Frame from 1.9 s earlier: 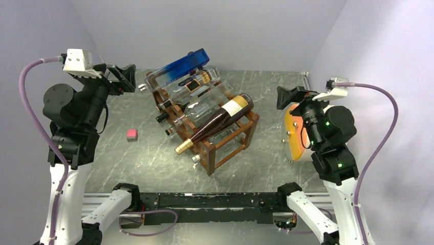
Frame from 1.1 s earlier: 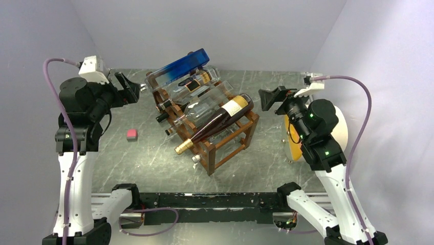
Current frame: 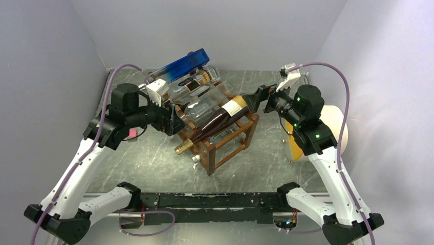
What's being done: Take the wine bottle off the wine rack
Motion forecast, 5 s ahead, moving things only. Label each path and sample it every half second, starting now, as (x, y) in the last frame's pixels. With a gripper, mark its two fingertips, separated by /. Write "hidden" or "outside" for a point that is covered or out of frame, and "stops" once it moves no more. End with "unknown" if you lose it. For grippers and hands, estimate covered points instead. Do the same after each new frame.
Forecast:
robot's left gripper: (173, 115)/(187, 124) (173, 118)/(188, 126) (180, 120)/(192, 125) (180, 122)/(192, 125) (182, 126)/(191, 127) (182, 122)/(187, 123) (181, 116)/(186, 117) stops
robot's right gripper: (244, 95)/(263, 89) (237, 91)/(255, 80) (216, 87)/(233, 74) (211, 93)/(224, 74) (210, 95)/(220, 75) (207, 100)/(213, 75) (203, 107)/(202, 83) (198, 112)/(194, 90) (197, 113)/(192, 95) stops

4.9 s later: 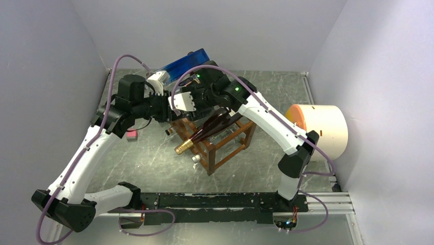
empty clear glass bottle: (206, 102) (206, 101) (208, 95) (220, 82) (250, 63) (259, 59) (250, 68) (245, 72) stops
robot's left gripper: (180, 114)/(185, 115) (171, 111)/(185, 114) (156, 105)/(172, 108) (145, 106)/(163, 107) (142, 109)/(160, 109) stops
robot's right gripper: (195, 111)/(191, 95) (193, 107)/(189, 91) (197, 102)/(196, 85) (205, 86)/(209, 70) (235, 57)/(246, 44) (254, 47)/(268, 42) (244, 58)/(255, 56) (239, 63)/(250, 62) (239, 64)/(249, 64) (235, 65)/(252, 64) (241, 53)/(260, 51)

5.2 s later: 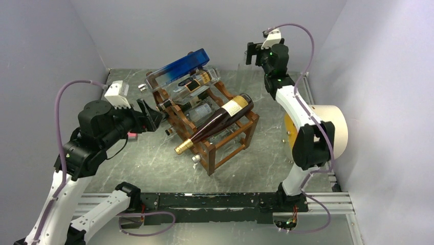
robot's left gripper: (146, 113)/(164, 113) (153, 118)/(172, 116) (149, 119)/(167, 116) (155, 115)/(172, 111) (155, 117)/(163, 110) (162, 110)/(163, 106) (163, 109)/(164, 107) (160, 97)/(161, 95) (161, 97)/(162, 95) (161, 96)/(162, 95) (159, 95)/(162, 91)
robot's right gripper: (248, 51)/(268, 48) (231, 65)/(248, 49) (199, 94)/(198, 69) (196, 103)/(194, 78) (199, 102)/(199, 78) (197, 104)/(197, 80) (192, 105)/(191, 81) (186, 101)/(183, 77) (182, 95)/(177, 74) (181, 92)/(176, 75) (179, 91)/(175, 75)

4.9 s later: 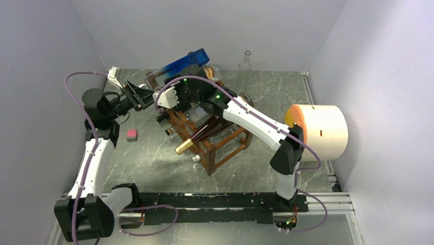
clear bottle with black and gold label: (193, 81) (193, 81) (198, 75) (217, 61) (252, 33) (273, 55) (270, 64) (266, 69) (262, 71) stops
robot's left gripper: (160, 96)/(162, 93) (149, 92)/(157, 87) (135, 100)/(149, 95) (136, 104)/(150, 98) (138, 106)/(152, 100) (139, 107)/(153, 101) (143, 102)/(155, 96) stops
robot's right gripper: (180, 91)/(176, 75) (179, 90)/(176, 74) (182, 76)/(185, 59) (195, 55)/(206, 39) (242, 22)/(261, 10) (266, 46)/(282, 43) (264, 53)/(279, 53) (260, 60)/(273, 60) (257, 64)/(269, 64) (256, 65)/(268, 63) (260, 53)/(279, 52)

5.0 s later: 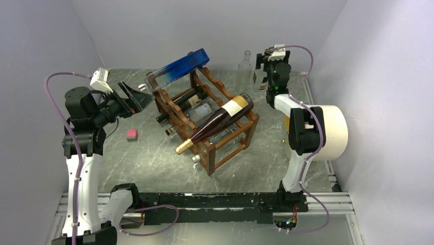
robot's left gripper: (141, 101)/(154, 96) (139, 104)/(153, 100) (142, 110)/(155, 105) (167, 123)/(175, 121) (188, 132)/(196, 136) (194, 140)/(198, 145) (198, 145)/(200, 146) (197, 143)/(199, 144) (199, 139)/(201, 138) stops
robot's right gripper: (260, 54)/(278, 52) (264, 48)/(288, 44) (241, 62)/(263, 51) (217, 68)/(237, 56) (231, 84)/(251, 72) (234, 93)/(254, 80) (233, 99)/(252, 84) (241, 108)/(258, 88) (229, 123)/(232, 96) (209, 141)/(205, 115) (207, 136)/(202, 115)

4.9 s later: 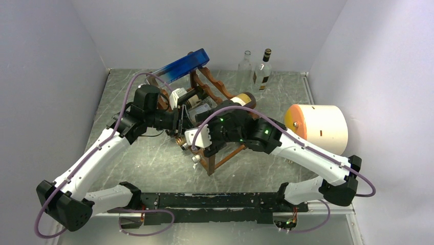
dark wine bottle with gold foil: (220, 116) (220, 116) (221, 115) (224, 108) (227, 100) (239, 83) (255, 79) (265, 79) (275, 81) stops
robot's left gripper: (199, 137)/(202, 136) (199, 137)/(202, 136) (198, 136)/(204, 133) (183, 119)/(196, 117) (154, 117)/(171, 113) (157, 123)/(173, 118) (162, 124)/(177, 120) (166, 124)/(182, 121) (160, 121)/(178, 118) (157, 119)/(176, 116) (156, 118)/(175, 116)
robot's right gripper: (206, 138)/(202, 116) (205, 132)/(200, 111) (203, 129)/(200, 117) (204, 124)/(203, 112) (206, 102)/(211, 90) (227, 70)/(237, 62) (249, 65)/(259, 61) (265, 61)/(275, 61) (282, 64)/(291, 65) stops

